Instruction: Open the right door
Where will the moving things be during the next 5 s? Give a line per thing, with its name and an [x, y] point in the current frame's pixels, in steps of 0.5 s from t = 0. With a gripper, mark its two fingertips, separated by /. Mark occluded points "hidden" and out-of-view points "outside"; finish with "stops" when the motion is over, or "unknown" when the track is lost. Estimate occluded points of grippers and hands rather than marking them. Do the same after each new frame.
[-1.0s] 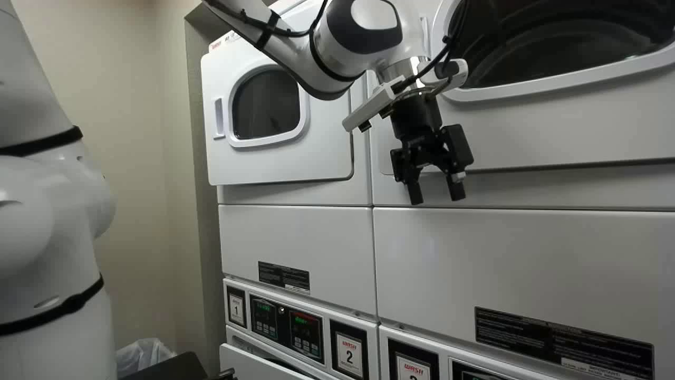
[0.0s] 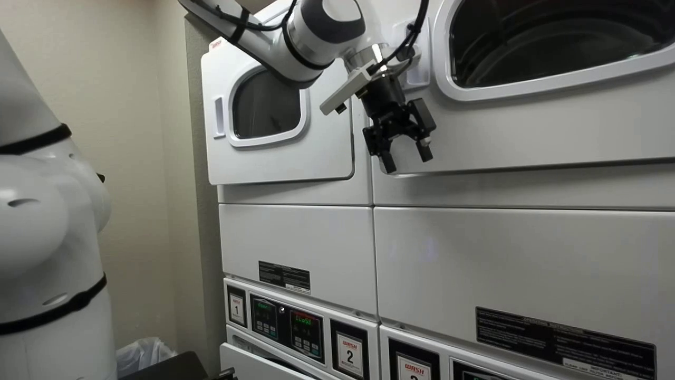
white dryer door with window: [530, 78] [530, 78] [530, 78] [529, 78] [525, 77] [522, 76] [516, 74] [509, 72] stops
gripper: [427, 161]/[393, 172] [402, 125]/[373, 142] [389, 103]/[365, 125] [388, 86]/[369, 113] [395, 52]/[385, 90] [381, 24]/[386, 70] outside/[373, 41] outside outside outside outside

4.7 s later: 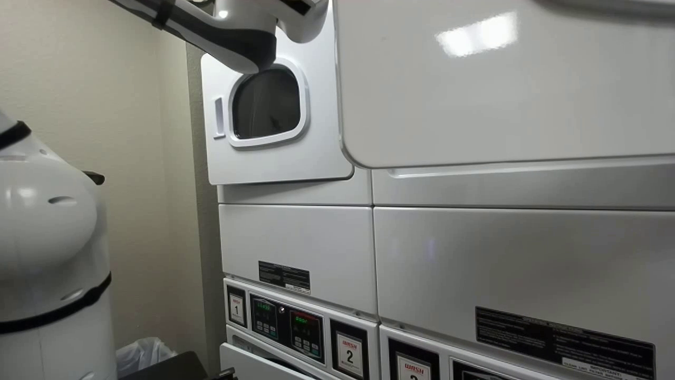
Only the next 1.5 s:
gripper: outside outside outside [419, 36]/[416, 77]

